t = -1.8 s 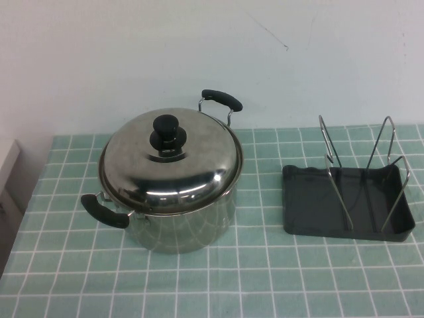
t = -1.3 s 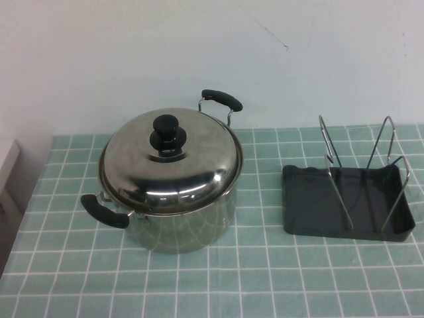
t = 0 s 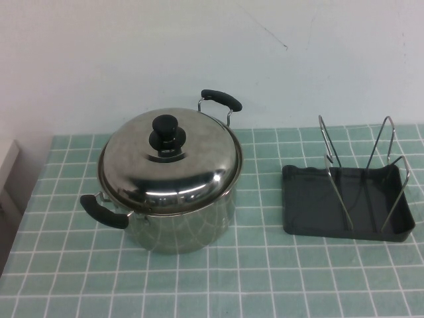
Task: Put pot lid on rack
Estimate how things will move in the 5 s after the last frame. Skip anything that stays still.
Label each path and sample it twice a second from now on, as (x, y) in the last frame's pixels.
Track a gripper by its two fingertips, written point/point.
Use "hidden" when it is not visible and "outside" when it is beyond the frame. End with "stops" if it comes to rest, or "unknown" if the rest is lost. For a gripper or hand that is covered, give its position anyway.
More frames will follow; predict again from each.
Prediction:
steel pot lid with black knob: (170, 158) (170, 158) (170, 158) (170, 158) (170, 158) (190, 105) (209, 52) (328, 52) (372, 76) (405, 84) (388, 93)
robot's left gripper: outside outside (113, 93)/(132, 98) (143, 98)/(179, 109) (162, 117)/(193, 127) (179, 114)/(197, 120) outside outside outside outside (345, 12)/(412, 34)

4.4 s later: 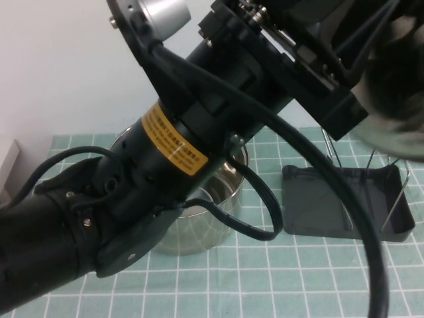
steel pot lid with black knob: (408, 83) (392, 91) (375, 99) (360, 113) (355, 142) (363, 151) stops
robot's left gripper: outside outside (225, 125)/(227, 125) (199, 147)/(199, 147) (198, 151)/(198, 151) (188, 158)/(188, 159) (40, 185)/(40, 186) outside outside (43, 281)/(43, 281) (45, 288)/(45, 288)
robot's right gripper: outside outside (409, 59)/(413, 58) (348, 125)/(352, 124) (342, 151)/(345, 150) (353, 136)/(384, 126) (393, 87)/(398, 84) outside outside outside outside

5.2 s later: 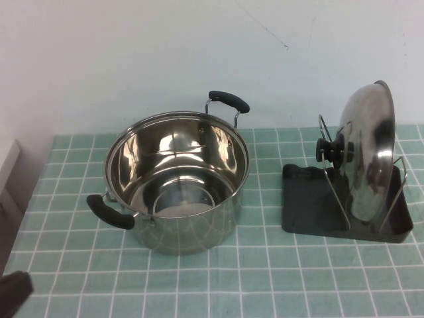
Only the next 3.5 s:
robot's left gripper: (23, 284)/(23, 284) outside outside stops

